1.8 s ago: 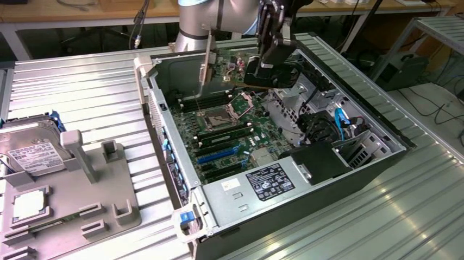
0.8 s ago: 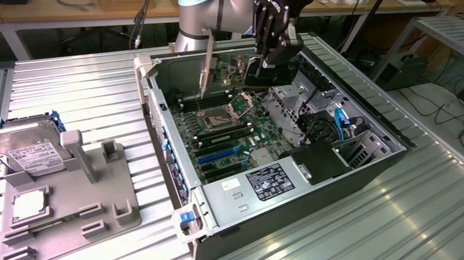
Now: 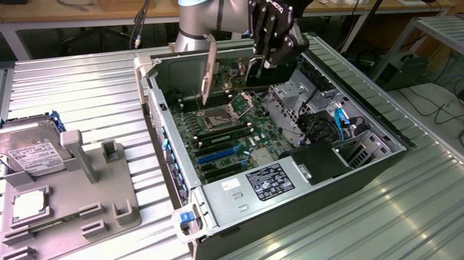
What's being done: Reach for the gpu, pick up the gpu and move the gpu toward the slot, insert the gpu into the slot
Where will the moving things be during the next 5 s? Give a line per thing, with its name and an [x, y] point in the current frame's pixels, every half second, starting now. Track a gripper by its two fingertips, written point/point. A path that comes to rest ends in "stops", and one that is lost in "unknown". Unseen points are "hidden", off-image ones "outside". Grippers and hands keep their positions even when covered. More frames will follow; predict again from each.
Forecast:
green graphics card: [249, 72] [249, 74] [249, 75] [249, 78] [249, 81] [248, 84] [246, 88] [245, 92] [244, 95] [242, 99] [240, 103]
gripper: [258, 69]/[262, 76] [257, 69]/[262, 76] [258, 71]/[263, 77] [260, 71]/[265, 78] [258, 74]/[262, 81] [256, 79]/[261, 86] [255, 83]/[259, 90] [254, 88]/[258, 94] [253, 91]/[257, 97] [252, 92]/[256, 99] [248, 94]/[252, 101]

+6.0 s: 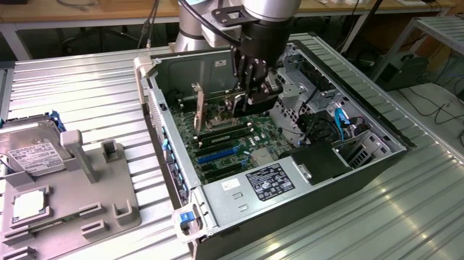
green graphics card: [235, 109] [234, 113] [232, 116] [229, 120] [227, 123] [226, 127] [225, 130] [223, 134] [222, 138] [220, 141] [218, 142]
gripper: [243, 102]/[248, 108] [242, 105]/[246, 112] [239, 110]/[243, 117] [238, 114]/[241, 120] [234, 119]/[237, 125] [233, 122]/[236, 129] [230, 126]/[234, 132] [229, 129]/[233, 136] [228, 133]/[231, 140] [226, 137]/[229, 143] [224, 139]/[227, 145]

